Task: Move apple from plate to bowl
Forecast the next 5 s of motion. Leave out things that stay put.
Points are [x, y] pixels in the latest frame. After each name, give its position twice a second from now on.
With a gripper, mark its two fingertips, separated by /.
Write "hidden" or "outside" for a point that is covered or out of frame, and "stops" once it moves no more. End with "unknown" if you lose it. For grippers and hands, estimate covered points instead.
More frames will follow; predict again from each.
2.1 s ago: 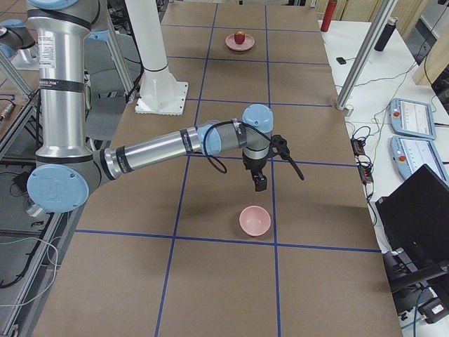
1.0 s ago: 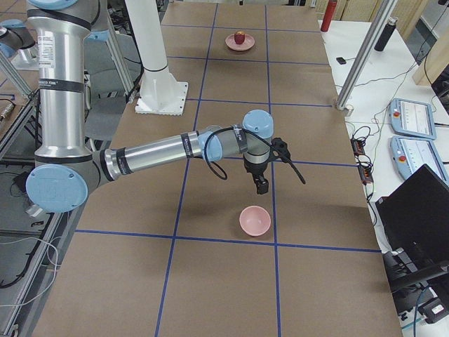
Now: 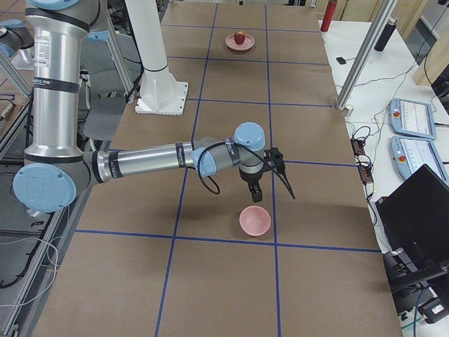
pink bowl: [255, 220] [255, 220] [255, 220] [255, 220] [255, 220] [255, 220] [258, 190] [262, 155] [266, 120] [265, 95] [263, 95]
robot's right gripper: [248, 178]/[256, 198] [254, 196]/[260, 218] [260, 211]/[266, 233] [255, 215]/[261, 236] [253, 218]/[259, 239] [252, 223]/[257, 239] [256, 227]/[256, 228] [261, 195]/[261, 197] [261, 131]/[261, 132] [259, 100]/[258, 101] [257, 101]/[257, 102]

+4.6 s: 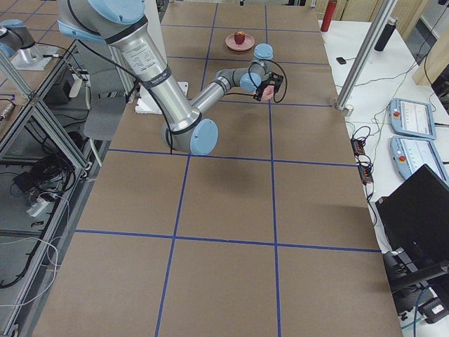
red apple: [239, 38] [239, 38] [239, 38] [239, 38] [239, 38] [239, 38] [239, 38] [239, 38] [239, 38] [244, 48] [250, 62]
robot's left gripper: outside/[240, 4] outside/[240, 4] outside/[240, 4] outside/[240, 4] [241, 3]/[240, 8] [239, 15]/[239, 23] [241, 24]/[240, 31] [239, 31]/[239, 38] [238, 33]/[237, 39] [237, 35]/[238, 40] [248, 49]/[251, 54]
robot's right gripper: [259, 99]/[259, 100] [257, 102]/[256, 102] [257, 103]/[256, 103] [258, 100]/[255, 104] [262, 91]/[255, 103] [260, 112]/[256, 128] [258, 123]/[254, 140] stops

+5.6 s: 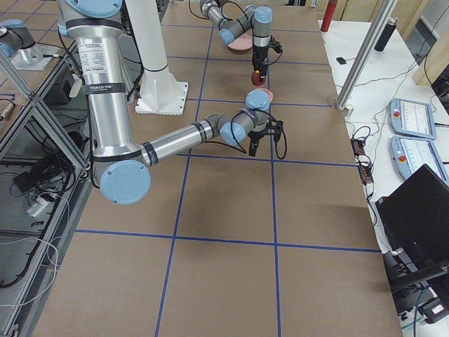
red apple: [257, 78] [258, 87] [259, 91] [258, 92] [260, 93] [266, 95] [270, 96] stops
robot's left gripper: [254, 75]/[259, 82] [256, 85]/[260, 92] [255, 88]/[260, 95] [255, 88]/[260, 95] [255, 88]/[260, 95] [257, 87]/[262, 95] [252, 76]/[257, 83] [243, 55]/[248, 60] [239, 35]/[240, 42] [243, 20]/[242, 28] [252, 7]/[249, 14]
robot's right gripper: [257, 138]/[253, 154] [257, 139]/[253, 156] [256, 139]/[253, 156] [256, 139]/[253, 156] [257, 139]/[253, 156] [257, 138]/[253, 155] [257, 138]/[254, 154] [257, 138]/[254, 155] [260, 139]/[256, 156] [262, 147]/[259, 165] [254, 164]/[253, 184]

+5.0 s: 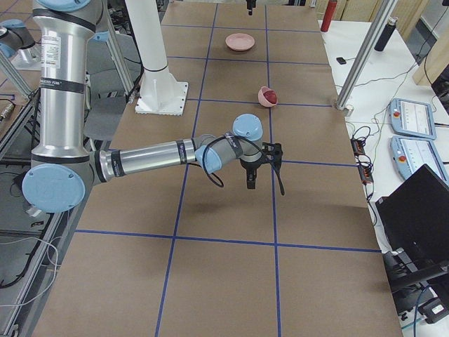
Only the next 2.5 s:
robot's left gripper: [252, 7]/[249, 14] outside/[250, 5] stops
robot's right gripper: [254, 164]/[253, 184] [250, 169]/[250, 191] [246, 178]/[247, 200] [243, 185]/[245, 208] stops

